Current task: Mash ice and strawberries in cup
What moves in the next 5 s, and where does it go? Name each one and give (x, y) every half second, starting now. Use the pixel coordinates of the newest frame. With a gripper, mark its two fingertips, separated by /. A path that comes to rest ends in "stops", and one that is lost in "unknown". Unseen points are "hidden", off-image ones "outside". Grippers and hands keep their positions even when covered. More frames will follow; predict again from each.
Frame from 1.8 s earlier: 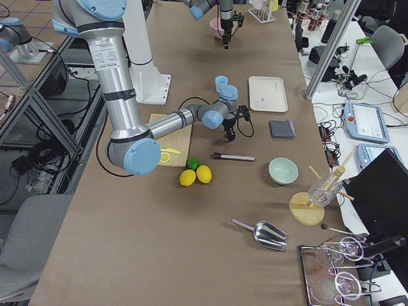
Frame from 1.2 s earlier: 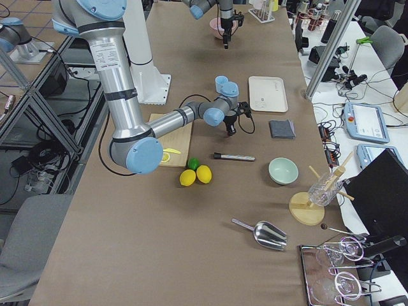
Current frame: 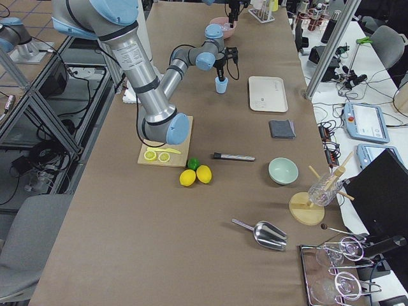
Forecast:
steel muddler with black tip: (234, 157) (234, 157) (234, 157) (234, 157) (234, 157) (234, 157) (234, 157) (234, 157) (234, 158) (235, 159) (236, 122)
robot's left gripper: (235, 26)/(231, 32) (235, 26)/(231, 32) (235, 26)/(231, 32) (235, 25)/(231, 32) (239, 17)/(234, 23) (239, 10)/(235, 16) stops
robot's right gripper: (222, 78)/(222, 82) (220, 74)/(220, 78) (221, 74)/(221, 78) (222, 69)/(222, 78) (232, 80)/(233, 92) (239, 109)/(240, 122) (240, 129)/(240, 142) (242, 141)/(242, 154) (241, 151)/(241, 161) (243, 158)/(243, 162) (253, 132)/(253, 136)

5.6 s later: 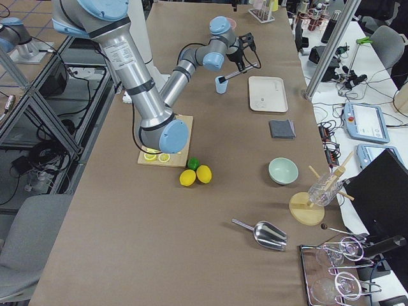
steel muddler with black tip: (238, 73) (234, 62) (232, 58) (233, 63) (232, 67) (232, 68) (234, 63) (234, 63) (232, 68) (234, 68) (238, 62)
robot's right gripper: (244, 69)/(245, 73) (238, 50)/(240, 54) (235, 52)/(237, 56) (238, 59)/(240, 63) (237, 64)/(238, 68) (236, 65)/(238, 68) (239, 54)/(241, 58) (237, 59)/(238, 62) (236, 65)/(238, 68) (236, 66)/(237, 69) (241, 57)/(243, 61)

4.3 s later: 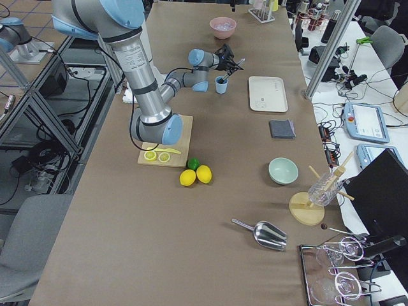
steel muddler with black tip: (231, 71) (236, 65) (239, 71) (241, 98) (242, 125) (238, 143) (234, 152) (233, 158) (233, 160) (233, 162) hidden
robot's right gripper: (236, 66)/(238, 69) (237, 62)/(239, 65) (247, 57)/(249, 61) (259, 87)/(260, 91) (254, 121)/(254, 126) (246, 141)/(246, 145) (241, 154)/(242, 158) (241, 157)/(241, 161) (242, 152)/(243, 164) (250, 148)/(251, 164) (257, 152)/(258, 169)

